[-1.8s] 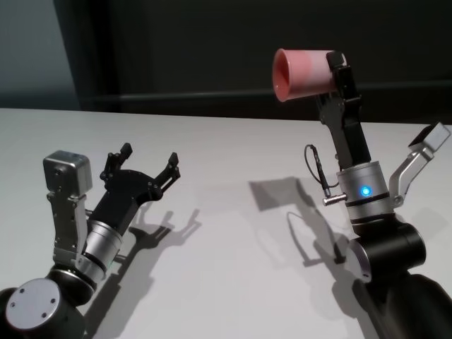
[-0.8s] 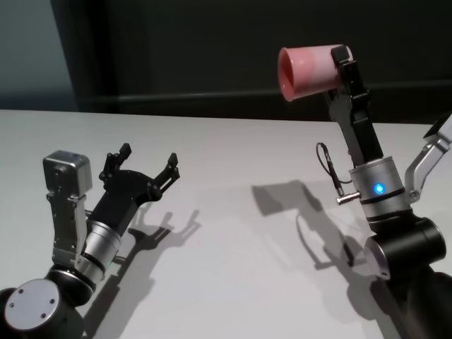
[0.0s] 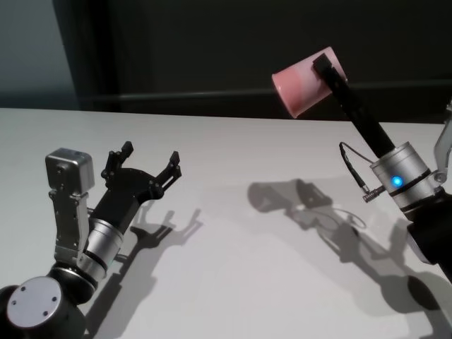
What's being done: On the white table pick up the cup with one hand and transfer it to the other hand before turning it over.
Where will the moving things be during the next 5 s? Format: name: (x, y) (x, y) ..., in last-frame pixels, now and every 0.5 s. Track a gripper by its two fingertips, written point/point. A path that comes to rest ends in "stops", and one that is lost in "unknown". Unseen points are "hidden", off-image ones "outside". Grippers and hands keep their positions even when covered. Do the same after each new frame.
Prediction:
pink cup: (308, 83) (285, 103) (272, 117) (268, 133) (261, 147) (251, 158) (241, 169) (236, 176) (233, 183) (233, 188) (234, 190)
robot's right gripper: (317, 58)/(322, 66) (288, 81)/(302, 81) (270, 99)/(289, 94) (260, 117)/(282, 108) (249, 134)/(271, 120) (235, 151)/(256, 133) (224, 161)/(244, 141) (218, 168)/(237, 147) (216, 176)/(235, 155) (216, 178)/(236, 157) (214, 180)/(238, 154)

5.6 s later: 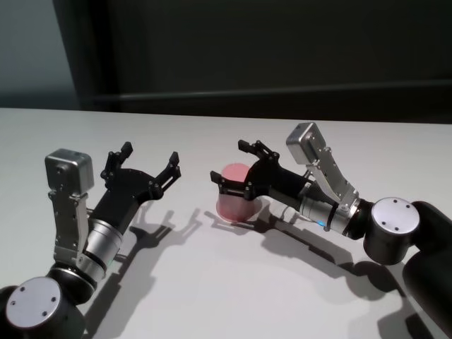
robot's right gripper: (211, 170)/(238, 142) (225, 146)/(255, 119) (261, 134)/(297, 112) (289, 138)/(328, 118) (303, 146)/(344, 127) (305, 156)/(346, 137) (298, 163)/(340, 145) (293, 164)/(334, 146) stops

